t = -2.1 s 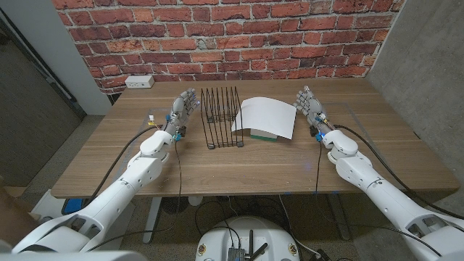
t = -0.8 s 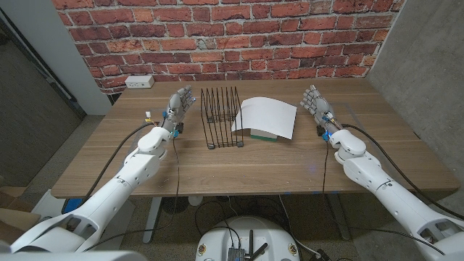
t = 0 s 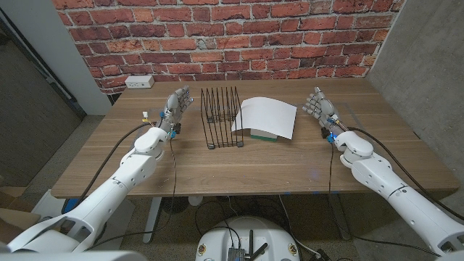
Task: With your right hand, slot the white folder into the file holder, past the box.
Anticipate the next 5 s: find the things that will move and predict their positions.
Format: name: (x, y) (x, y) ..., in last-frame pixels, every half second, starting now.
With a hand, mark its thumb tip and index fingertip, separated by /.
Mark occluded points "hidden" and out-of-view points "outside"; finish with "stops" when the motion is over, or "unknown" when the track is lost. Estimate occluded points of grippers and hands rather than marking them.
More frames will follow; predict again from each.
right robot hand: (317, 88)/(310, 95) (314, 90)/(310, 99) (310, 93)/(311, 103) (309, 95)/(312, 106) (306, 99)/(310, 109) (302, 102)/(306, 113) (298, 104)/(303, 117) (294, 107)/(299, 119) (291, 108)/(296, 120) (290, 110)/(294, 120) (289, 112)/(293, 121)

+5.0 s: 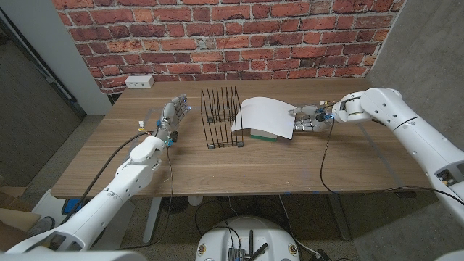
right robot hand: (289, 112)/(293, 121) (288, 113)/(292, 121) (288, 114)/(291, 119) (289, 114)/(291, 118) (289, 115)/(291, 117) (289, 115)/(291, 117) (289, 113)/(291, 116) (289, 112)/(291, 115) (289, 110)/(291, 113) stops

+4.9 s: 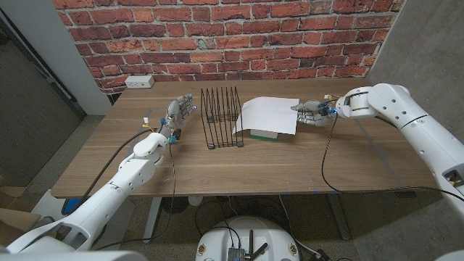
white paper folder: (268, 115) (269, 113) (271, 111) (273, 108) (275, 104) (276, 100) (278, 96) (279, 91) (279, 86) (279, 80) (276, 73)
right robot hand: (291, 108)/(293, 111) (292, 104)/(294, 107) (293, 100)/(295, 103) (294, 96)/(296, 98) (294, 91)/(296, 93) (294, 85)/(296, 87) (294, 79)/(296, 81) (293, 73)/(295, 74) (291, 67)/(293, 69) (288, 61)/(291, 64) (283, 55)/(286, 57)

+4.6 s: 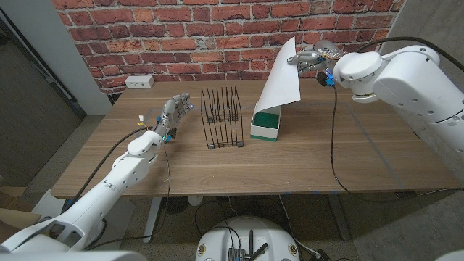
white paper folder: (279, 78) (275, 72) (271, 66) (268, 60) (266, 53) (263, 48) (259, 47) (255, 46) (255, 48) (255, 50) (254, 52)
right robot hand: (287, 60)/(290, 62) (282, 54)/(285, 56) (276, 48)/(279, 50) (273, 43)/(276, 44) (271, 37)/(274, 39) (267, 33)/(271, 34) (263, 32)/(267, 33) (258, 33)/(263, 33) (257, 35)/(261, 35) (256, 37)/(260, 37) (254, 39)/(258, 39)

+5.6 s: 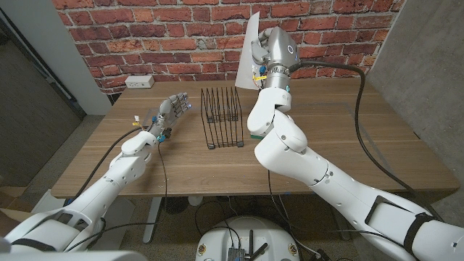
white paper folder: (252, 54) (250, 57) (251, 57) (252, 55) (253, 50) (250, 47) (245, 49) (241, 54) (240, 57) (238, 60) (238, 63)
right robot hand: (252, 42)/(257, 41) (251, 45)/(256, 44) (251, 45)/(256, 44) (253, 43)/(257, 42) (254, 37)/(258, 36) (251, 34)/(256, 33) (247, 36)/(251, 35) (242, 41)/(246, 41) (241, 45)/(246, 44) (240, 48)/(245, 47) (240, 52)/(244, 50)

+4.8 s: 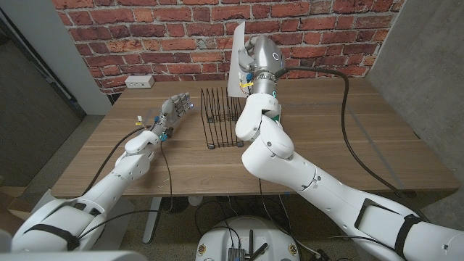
white paper folder: (238, 62) (238, 65) (237, 68) (236, 73) (237, 76) (238, 79) (238, 83) (237, 87) (236, 91) (236, 93) (236, 95)
left robot hand: (175, 98)/(188, 94) (176, 96)/(189, 92) (176, 94)/(190, 90) (176, 93)/(190, 88) (177, 92)/(191, 88) (179, 91)/(193, 87) stops
right robot hand: (240, 50)/(244, 49) (239, 54)/(244, 53) (238, 59)/(242, 57) (236, 65)/(241, 62) (235, 69)/(241, 67) (235, 74)/(241, 71) (235, 78)/(241, 75) (235, 81)/(241, 78) (234, 83)/(240, 80) (234, 86)/(240, 83) (235, 88)/(241, 85)

